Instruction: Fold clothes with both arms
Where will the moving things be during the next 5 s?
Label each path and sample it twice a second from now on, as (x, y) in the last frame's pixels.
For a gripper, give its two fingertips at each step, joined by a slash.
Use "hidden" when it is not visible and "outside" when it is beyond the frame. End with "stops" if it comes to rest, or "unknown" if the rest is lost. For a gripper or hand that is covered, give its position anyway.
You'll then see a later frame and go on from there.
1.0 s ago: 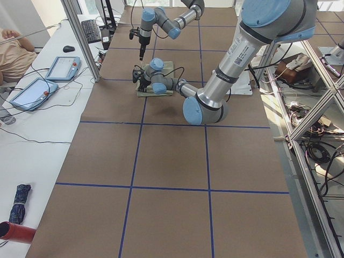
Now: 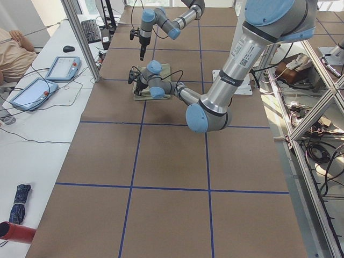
robot's left gripper: (136, 93)/(136, 93) (138, 97)/(143, 88) (137, 113)/(146, 103) (148, 155)/(157, 141) (159, 179)/(166, 161) (166, 185)/(172, 167) (166, 186)/(171, 167) (165, 187)/(171, 169) (165, 191)/(171, 171) stops
robot's right gripper: (142, 61)/(143, 53) (145, 48)/(146, 41) (155, 18)/(153, 12) (174, 8)/(172, 3) (182, 6)/(181, 2) stops

